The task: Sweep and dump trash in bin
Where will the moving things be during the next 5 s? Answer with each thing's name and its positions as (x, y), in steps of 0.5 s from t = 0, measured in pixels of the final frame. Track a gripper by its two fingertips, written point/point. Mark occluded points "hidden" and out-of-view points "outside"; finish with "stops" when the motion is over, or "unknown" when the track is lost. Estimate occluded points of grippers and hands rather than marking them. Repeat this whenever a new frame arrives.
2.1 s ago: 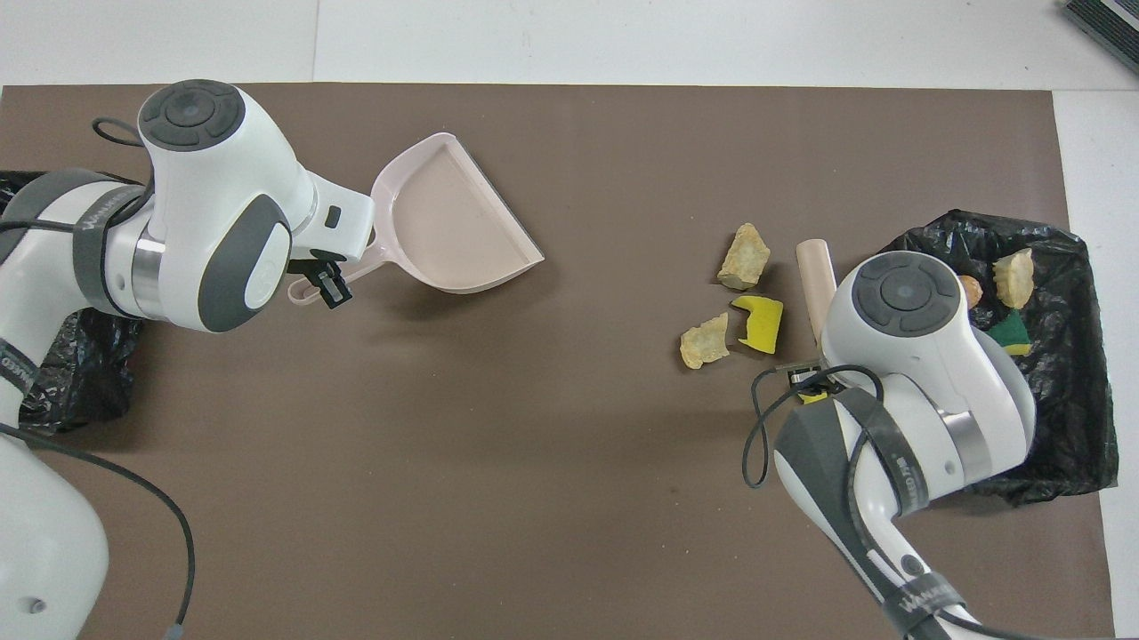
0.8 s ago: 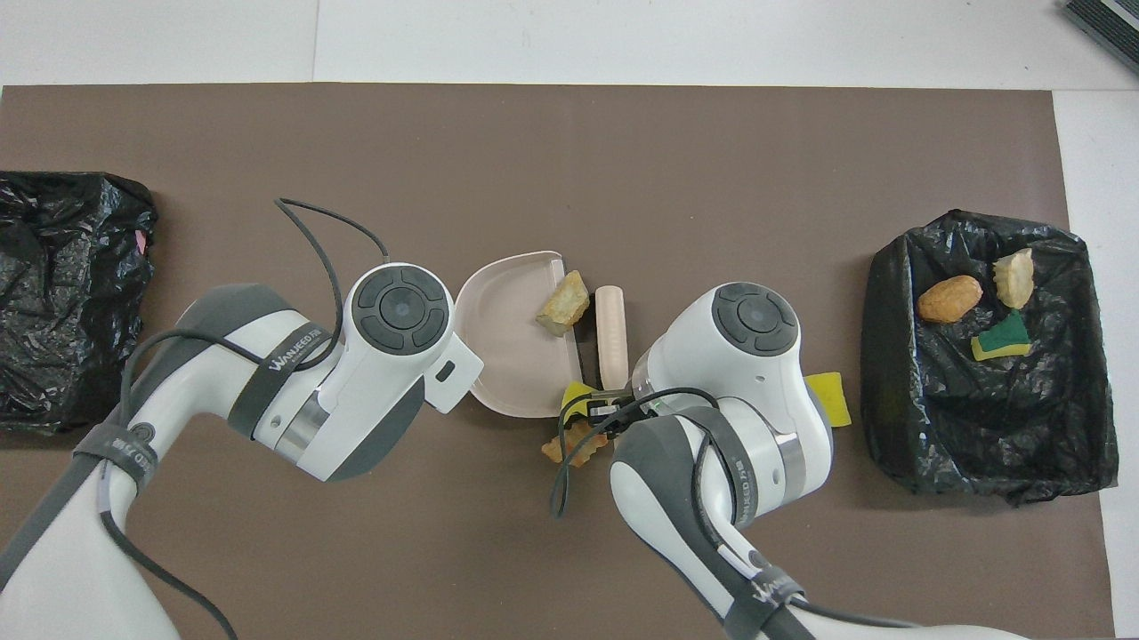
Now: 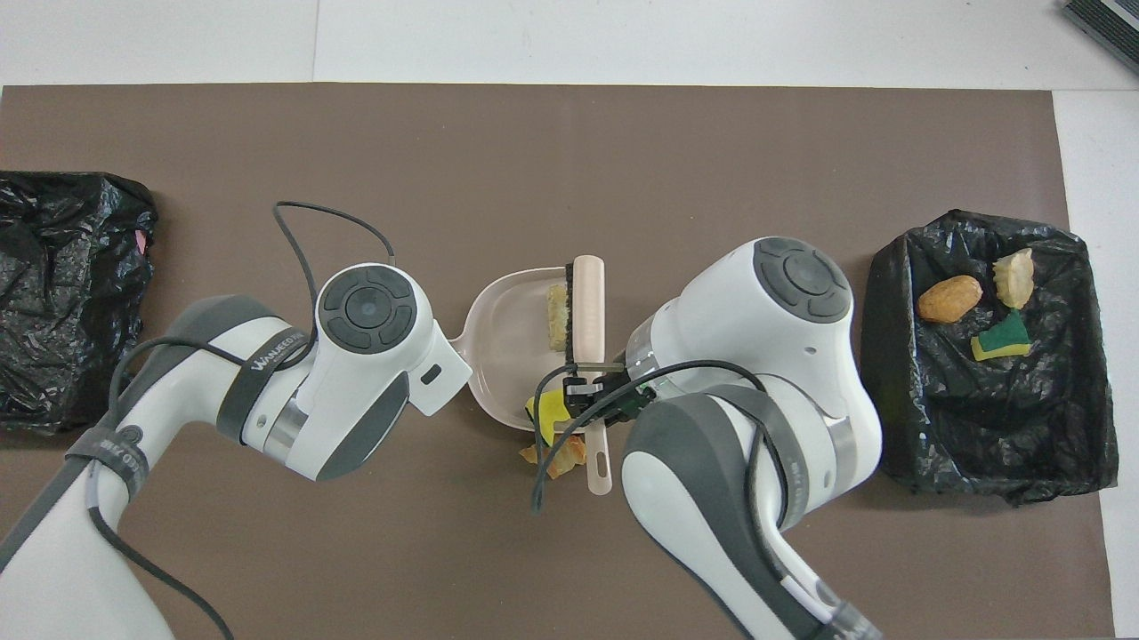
pale pink dustpan: (498, 348) (433, 327) (402, 371) (390, 395) (409, 414) (443, 424) (468, 424) (480, 416) (488, 411) stops
beige hand brush: (591, 373) (720, 373) (795, 428) (839, 431) (852, 440) (795, 455) (677, 451) (683, 433) (657, 438) (593, 459) (579, 444)
pale bread chunk: (561, 315) (493, 292) (465, 332) (451, 356) (465, 374) (496, 383) (519, 383) (533, 376) (541, 372) stops
bread piece with orange crust: (555, 453) (555, 453) (555, 453) (555, 453) (555, 453) (556, 453) (564, 451) (577, 442) (584, 437) (575, 438) (563, 437)
yellow-green sponge piece: (548, 412) (461, 373) (426, 412) (415, 436) (439, 458) (477, 469) (505, 470) (519, 462) (527, 457) (521, 456) (516, 453)
yellow sponge piece: hidden hidden hidden (820, 398) (818, 398) (764, 407) (638, 405) (649, 385) (630, 385) (598, 399) (618, 379)
robot's left gripper: (403, 362)/(403, 339) (316, 333)/(318, 309) (281, 377)/(284, 352) (275, 416)/(277, 392) (320, 441)/(319, 417) (352, 452)/(350, 428) (364, 456)/(361, 433) (377, 451)/(374, 427) (389, 441)/(386, 418) stops
robot's right gripper: (598, 419)/(579, 418) (732, 421)/(711, 422) (818, 471)/(797, 472) (879, 477)/(857, 479) (865, 487)/(844, 489) (780, 504)/(761, 507) (689, 494)/(671, 497) (684, 458)/(665, 461) (692, 473)/(674, 476) (602, 511)/(583, 512) (584, 495)/(563, 493)

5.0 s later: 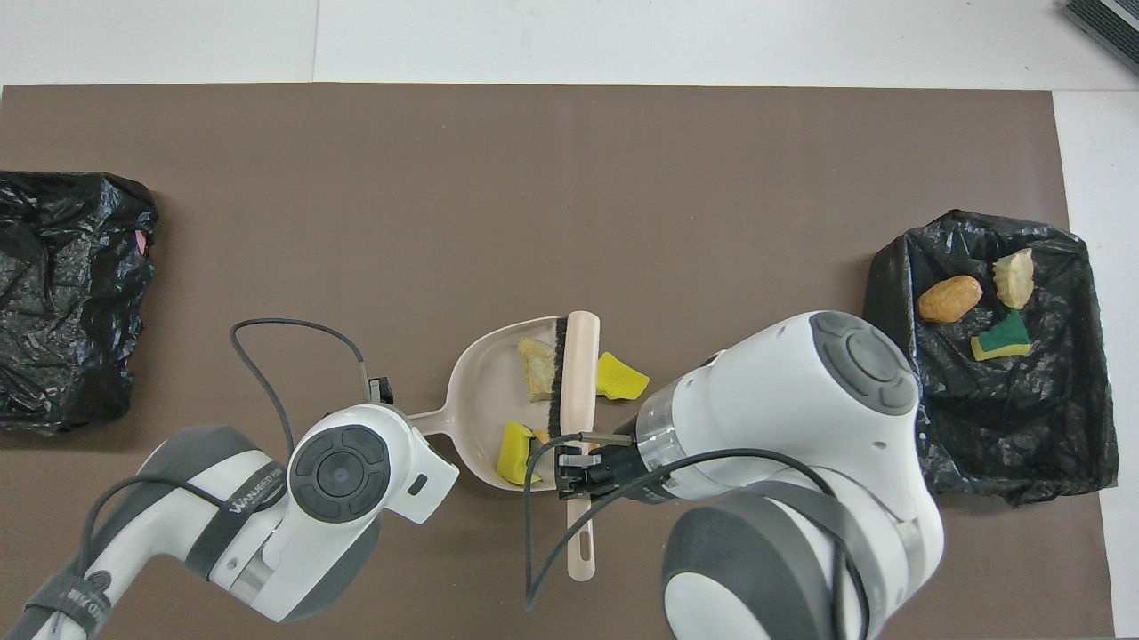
pale pink dustpan: (488, 409) (488, 405) (489, 396) (489, 395) (492, 393) (488, 374) (487, 359) (471, 345) (311, 289) (127, 283) (12, 299)
beige hand brush: (580, 443) (710, 439) (689, 462) (625, 469) (584, 463) (601, 455) (613, 466) (593, 484) (552, 518) (541, 531) (545, 532)
pale bread chunk: (537, 366) (536, 363) (536, 353) (519, 348) (513, 336) (513, 318) (511, 306) (494, 291) (345, 229) (174, 218) (32, 235)
bread piece with orange crust: (562, 437) (562, 434) (562, 426) (561, 425) (541, 417) (540, 401) (537, 388) (519, 375) (364, 326) (181, 322) (30, 343)
yellow-green sponge piece: (516, 453) (514, 450) (517, 439) (518, 437) (501, 422) (500, 402) (496, 388) (475, 374) (310, 322) (122, 314) hidden
yellow sponge piece: (619, 377) (614, 377) (614, 377) (561, 383) (528, 378) (529, 361) (526, 349) (509, 335) (356, 279) (178, 272) (32, 290)
robot's left gripper: (391, 439)/(388, 416) (387, 438)/(384, 415) (388, 430)/(384, 406) (390, 430)/(385, 407) (400, 426)/(396, 403) (395, 401)/(393, 378) (389, 384)/(386, 361) (301, 338)/(300, 313) (156, 293)/(157, 266) outside outside
robot's right gripper: (585, 493)/(565, 491) (721, 481)/(699, 482) (724, 502)/(704, 507) (652, 505)/(634, 508) (598, 509)/(579, 511) (612, 504)/(592, 506) (626, 523)/(604, 523) (579, 563)/(556, 564) (557, 580)/(536, 581) stops

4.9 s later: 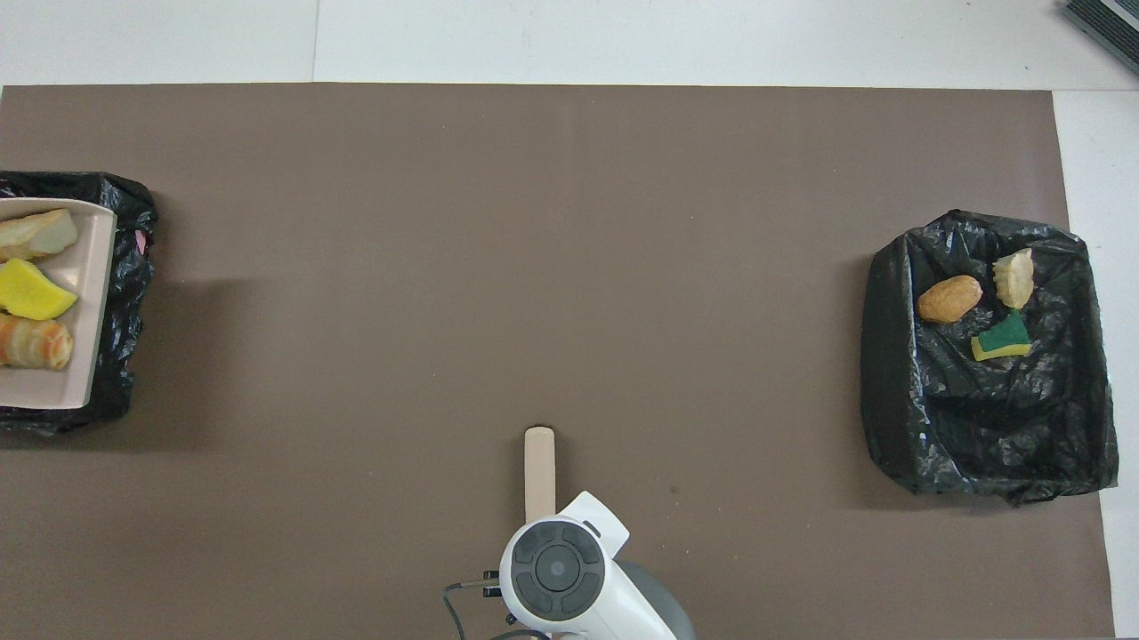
pale pink dustpan: (14, 304) (5, 284) hidden hidden hidden hidden (59, 251) (184, 221) (335, 225) (459, 245) (530, 271)
pale bread chunk: (32, 235) hidden (4, 210) (25, 213) (25, 213) (25, 213) hidden hidden (25, 213) stops
bread piece with orange crust: (30, 343) hidden (16, 316) (60, 294) (60, 295) (60, 295) hidden (60, 295) hidden (60, 295) (60, 295)
yellow sponge piece: (32, 290) hidden (11, 274) (39, 261) (39, 261) (39, 261) hidden hidden hidden (39, 261) (39, 261)
robot's left gripper: outside outside outside outside outside outside outside (63, 292)/(43, 268) (256, 324)/(233, 309) (443, 347)/(418, 341) (543, 372)/(520, 370)
robot's right gripper: (551, 583)/(532, 584) (552, 583)/(533, 584) (553, 581)/(534, 582) (568, 489)/(504, 486) (627, 401)/(560, 393) (770, 308)/(703, 297) (911, 298)/(839, 286) (1036, 338)/(942, 325) outside/(1070, 359) outside/(1087, 337) (1137, 327)/(1040, 322)

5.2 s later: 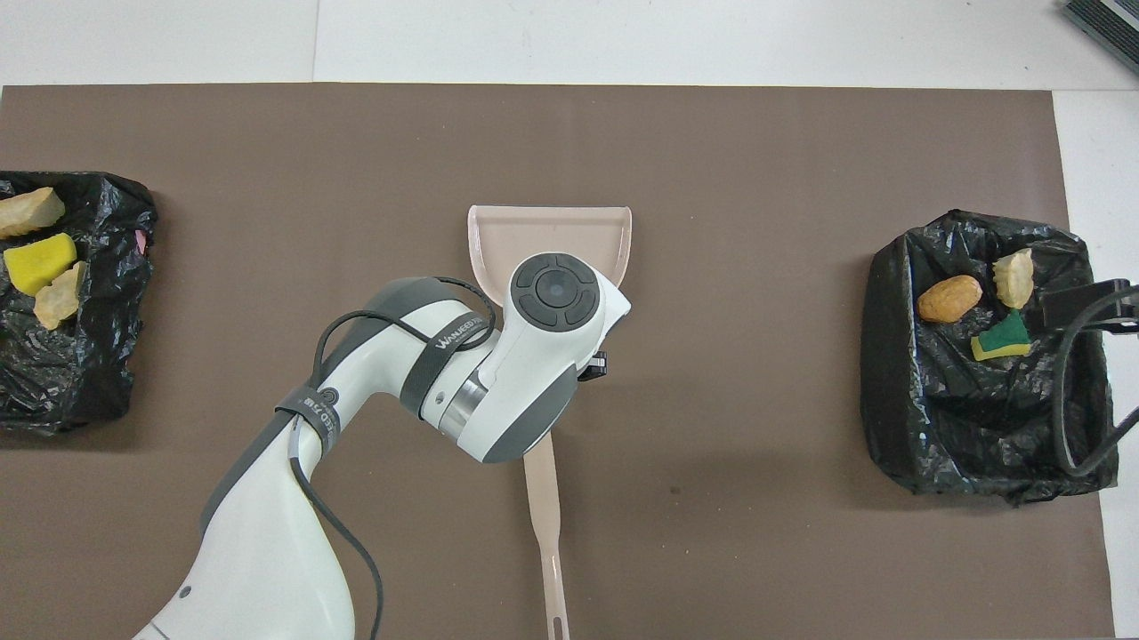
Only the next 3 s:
robot's left gripper: (558, 376)/(535, 375) (540, 320)/(471, 327) (386, 254)/(310, 258) (226, 273)/(140, 266) (166, 308)/(67, 299) (136, 314)/(31, 306) (137, 315)/(32, 306)

